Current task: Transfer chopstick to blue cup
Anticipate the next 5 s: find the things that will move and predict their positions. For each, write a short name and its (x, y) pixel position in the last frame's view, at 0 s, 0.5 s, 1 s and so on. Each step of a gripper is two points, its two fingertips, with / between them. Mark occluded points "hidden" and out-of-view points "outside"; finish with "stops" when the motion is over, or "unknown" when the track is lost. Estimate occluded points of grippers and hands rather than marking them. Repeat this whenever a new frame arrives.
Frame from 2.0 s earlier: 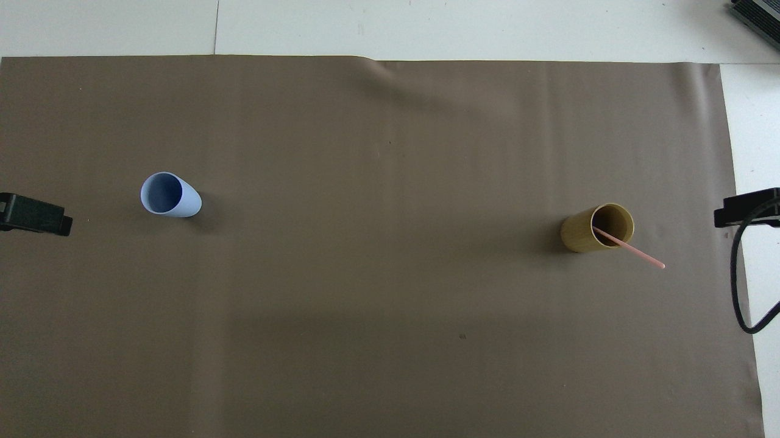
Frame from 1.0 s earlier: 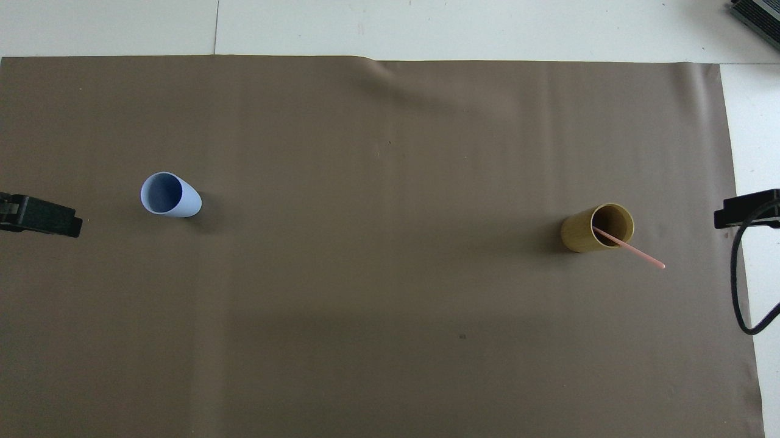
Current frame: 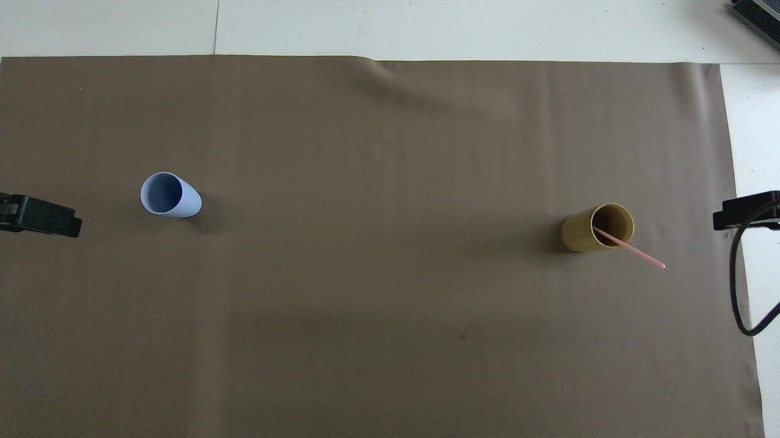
blue cup: (171, 195) (171, 195) (171, 195) (171, 195) (171, 195) (171, 195) (171, 194) (204, 193) (288, 210) (366, 238) (385, 258)
robot's left gripper: (70, 226)/outside (69, 215)/outside (85, 169)/(15, 163) (117, 166)/(60, 163) (150, 185)/(102, 184) (162, 191)/(120, 190) (148, 191)/(145, 191) (166, 189)/(163, 189) (273, 207)/(271, 207) (350, 238)/(348, 238) (372, 250)/(363, 251)

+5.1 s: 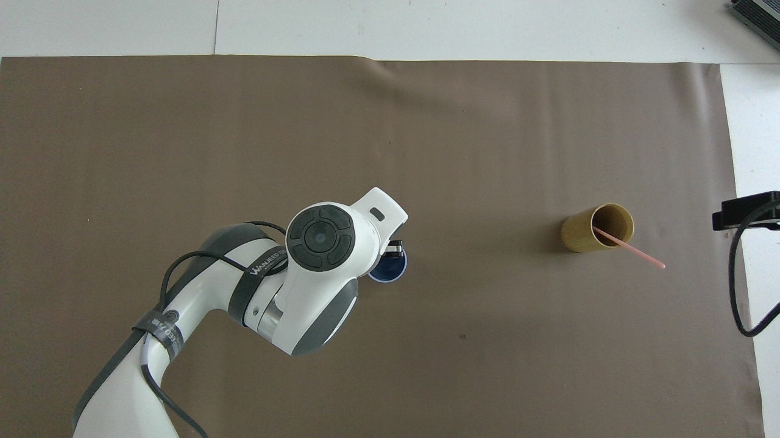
pink chopstick: (623, 245) (623, 245) (623, 245) (623, 245) (623, 245) (623, 245) (623, 245) (623, 244) (631, 243) (660, 248) (617, 263)
robot's left gripper: (375, 250)/(359, 250) (379, 237)/(331, 240) (258, 225)/(200, 222) (153, 213)/(81, 206) (104, 214)/(28, 206) stops
robot's right gripper: outside/(720, 221) outside/(720, 221) outside/(719, 223) (773, 233)/(705, 228) (751, 229)/(688, 227) (707, 226)/(657, 248) (674, 247)/(631, 270) (658, 261)/(642, 269) (657, 264)/(654, 266) (708, 276)/(703, 278) (666, 307)/(660, 309)

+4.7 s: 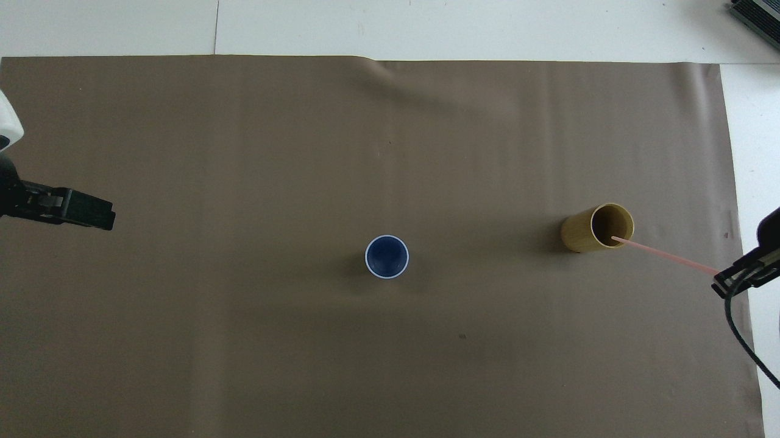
pink chopstick: (672, 257) (588, 267) (502, 273) (430, 271) (396, 269) (393, 271) (389, 275) (383, 281) stops
robot's right gripper: (726, 287)/(721, 289) (621, 317)/(615, 318) (521, 312)/(515, 310) (426, 308)/(420, 305) (393, 292)/(389, 289) (377, 288)/(373, 285) (391, 300)/(366, 276) (448, 290)/(400, 251) (579, 252)/(517, 234) (690, 244)/(627, 235) (761, 255)/(699, 247)

